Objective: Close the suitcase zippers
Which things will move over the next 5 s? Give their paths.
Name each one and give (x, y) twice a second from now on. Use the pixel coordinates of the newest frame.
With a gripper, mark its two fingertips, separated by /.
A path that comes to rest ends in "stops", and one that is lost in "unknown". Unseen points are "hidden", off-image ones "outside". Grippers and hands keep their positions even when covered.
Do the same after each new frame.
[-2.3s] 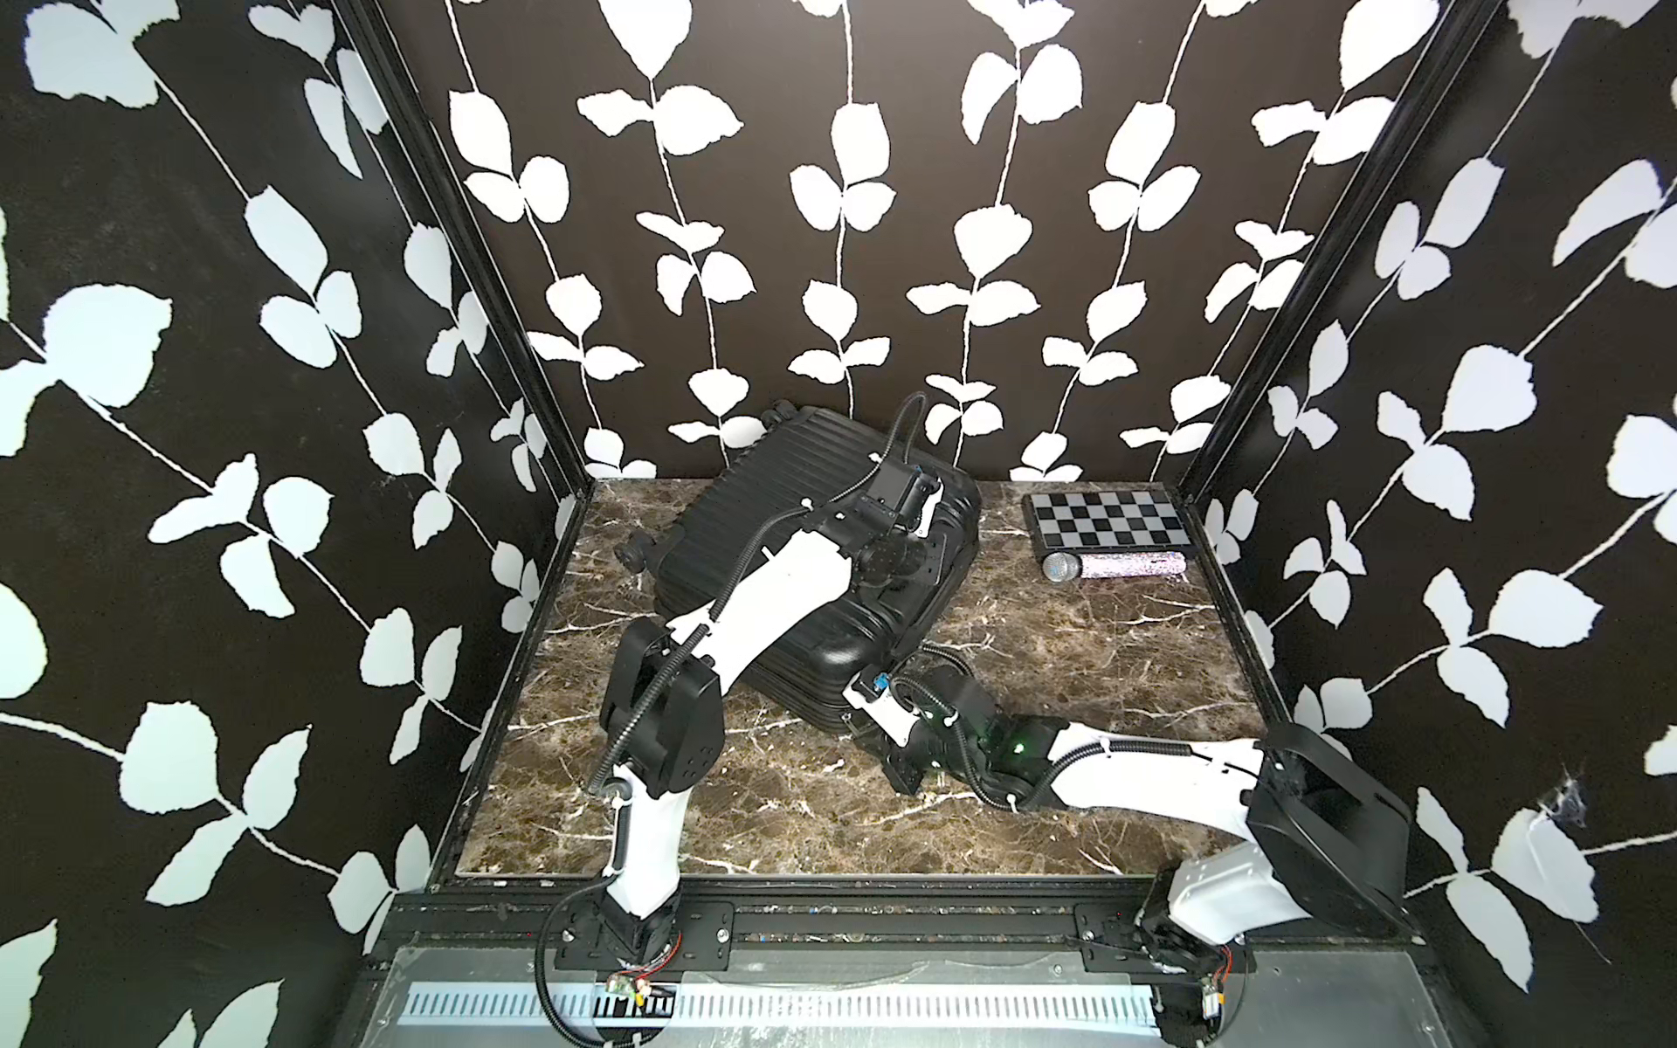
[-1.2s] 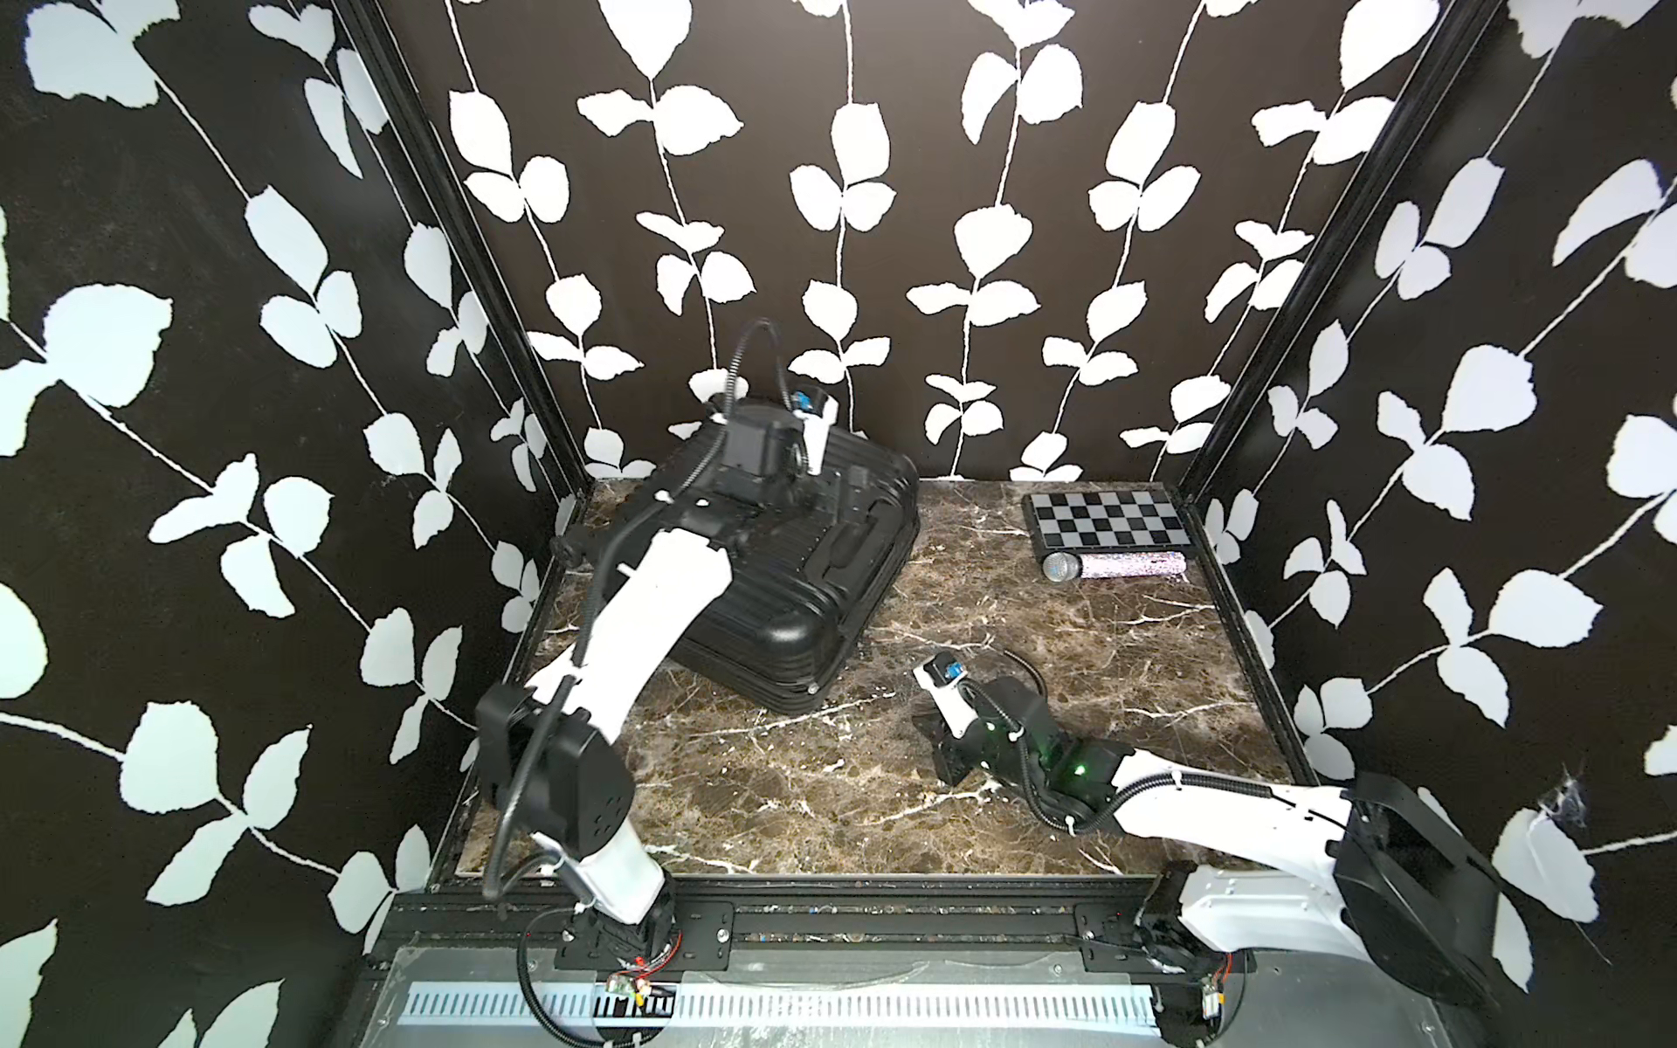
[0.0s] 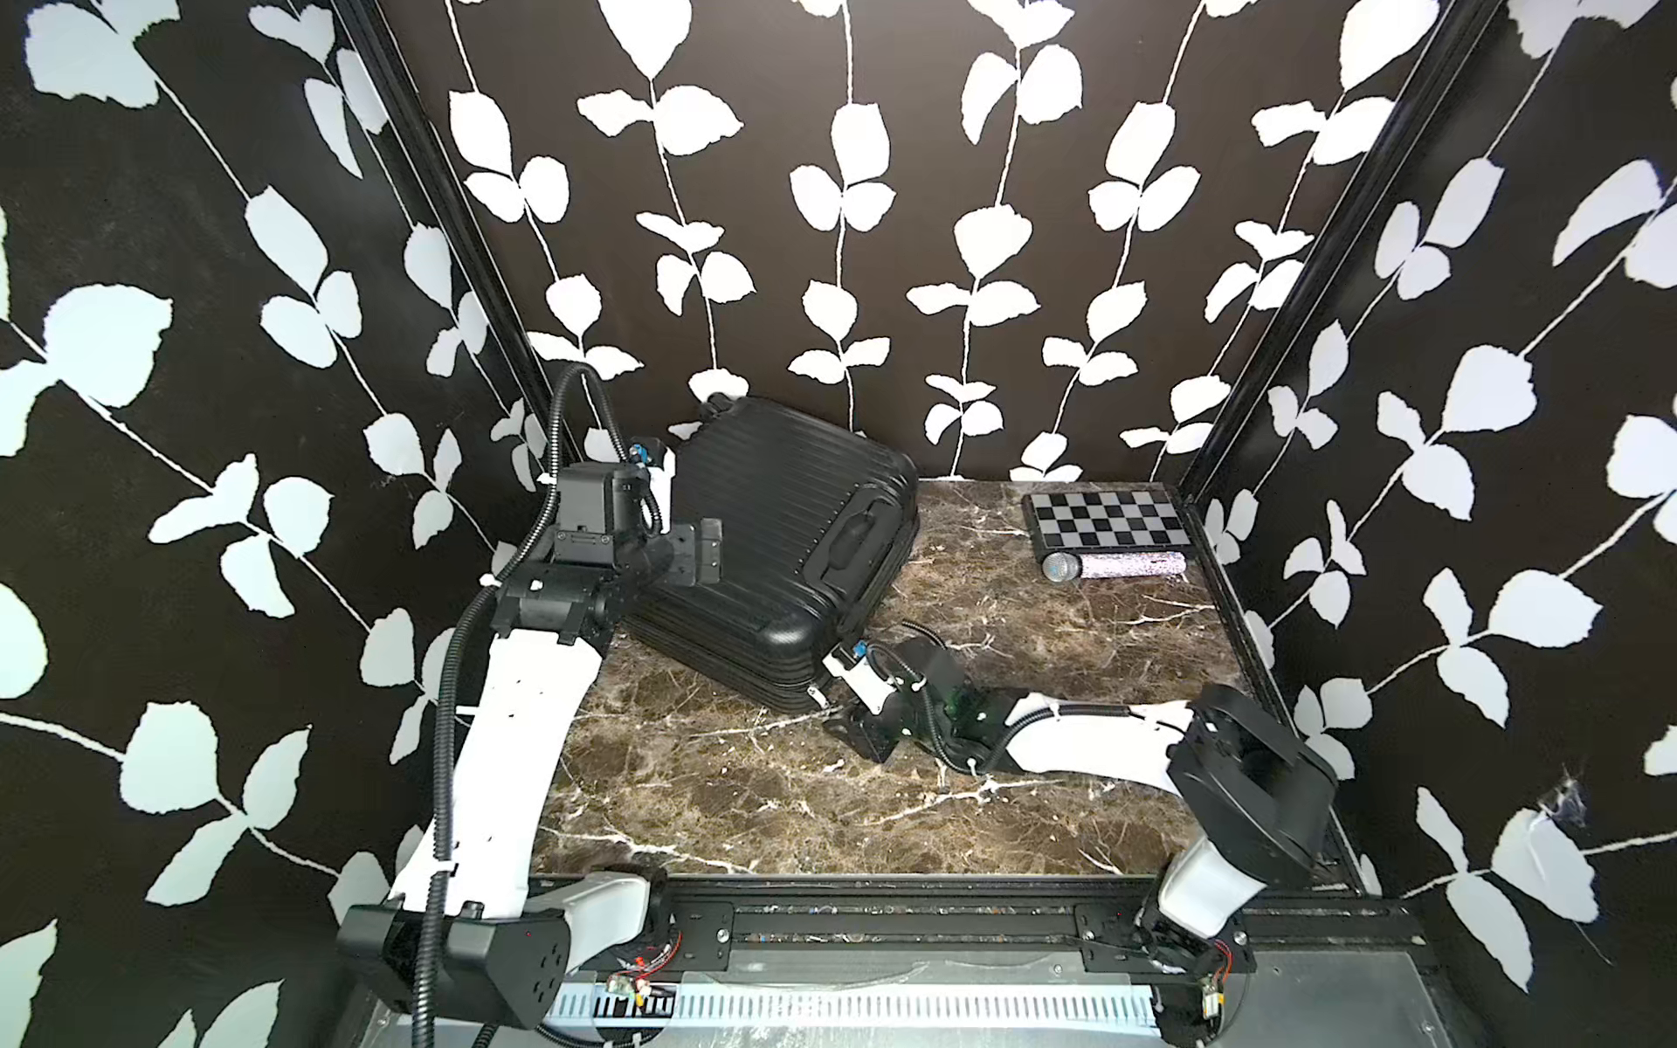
black hard-shell suitcase: (765, 550) (762, 548) (787, 548) (845, 550) (857, 548) stops
left gripper: (715, 540)/(715, 569) (695, 551)/(695, 577) (698, 562)/(697, 588) (712, 590)/(700, 615) (726, 609)/(711, 631) stops
right gripper: (825, 726)/(831, 718) (815, 712)/(820, 704) (865, 706)/(870, 698) (956, 695)/(961, 687) (972, 689)/(977, 681) stops

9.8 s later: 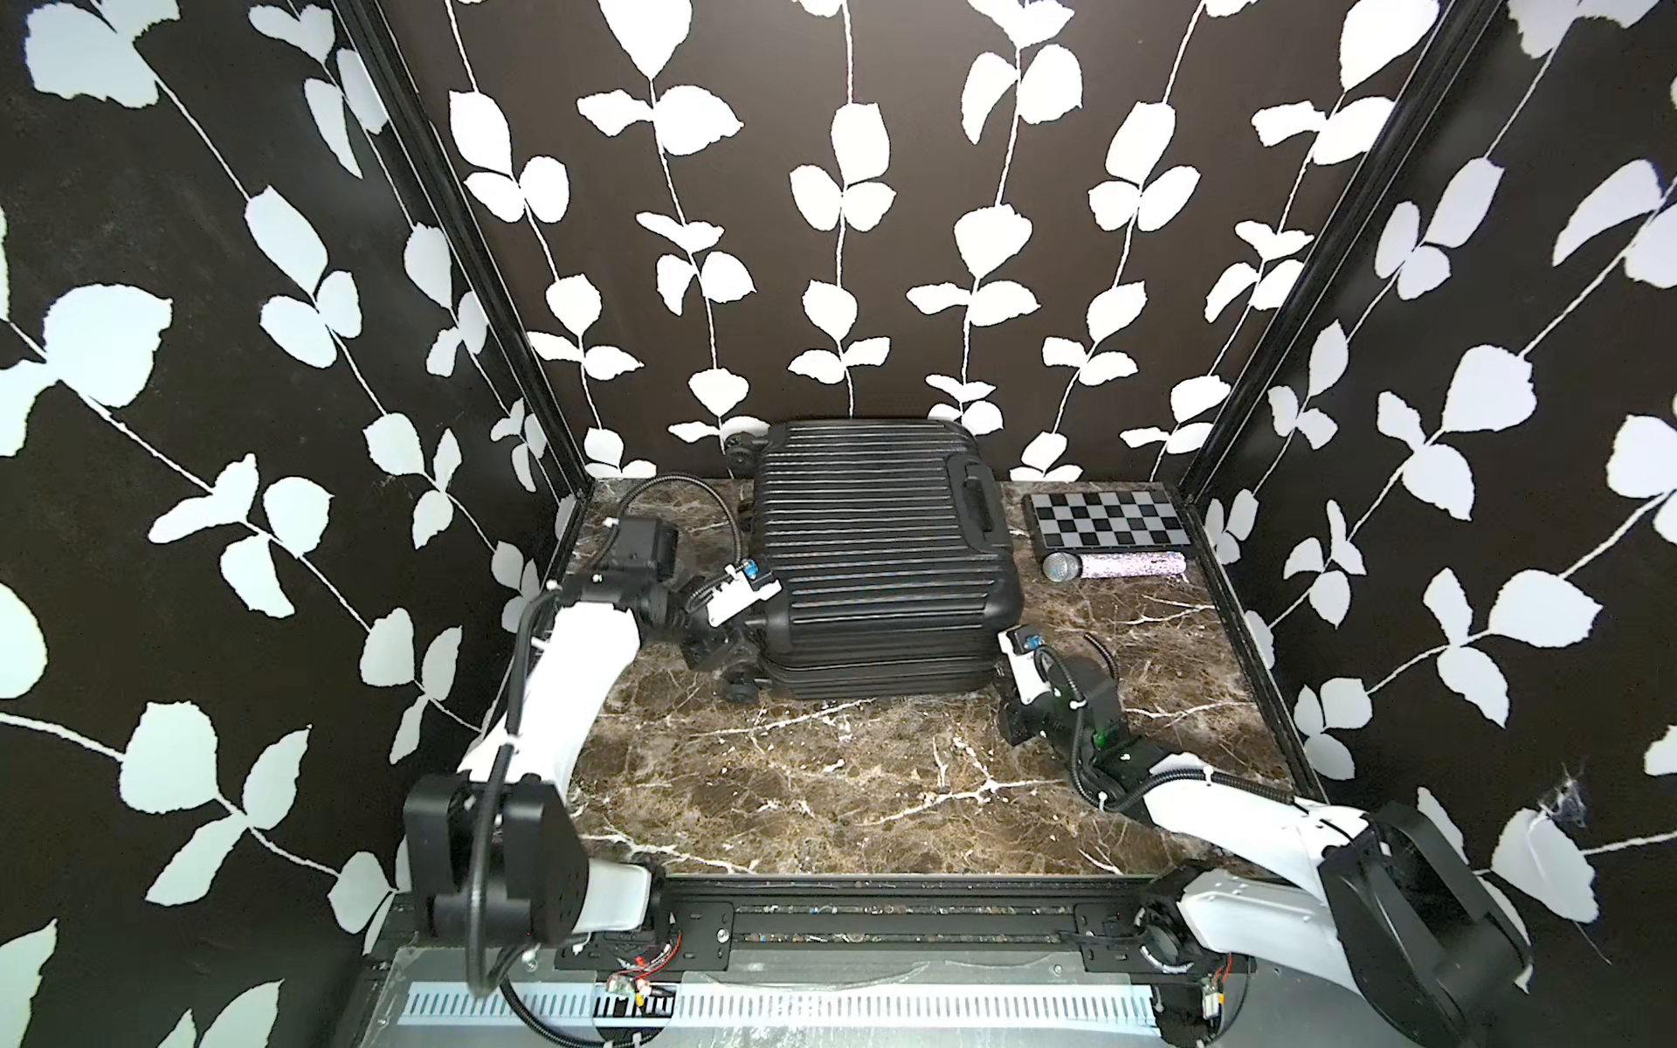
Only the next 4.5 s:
left gripper: (749, 645)/(736, 663) (797, 671)/(781, 689) (836, 676)/(823, 697) (841, 665)/(831, 689) (844, 658)/(833, 681) (844, 637)/(836, 660) (748, 637)/(744, 658) (726, 649)/(724, 670) stops
right gripper: (993, 686)/(998, 679) (967, 681)/(972, 673) (891, 694)/(896, 686) (859, 694)/(865, 686) (854, 689)/(859, 681) (917, 705)/(925, 697) (1083, 679)/(1084, 695) (1111, 668)/(1111, 689) (1095, 659)/(1095, 680) (1080, 650)/(1080, 671)

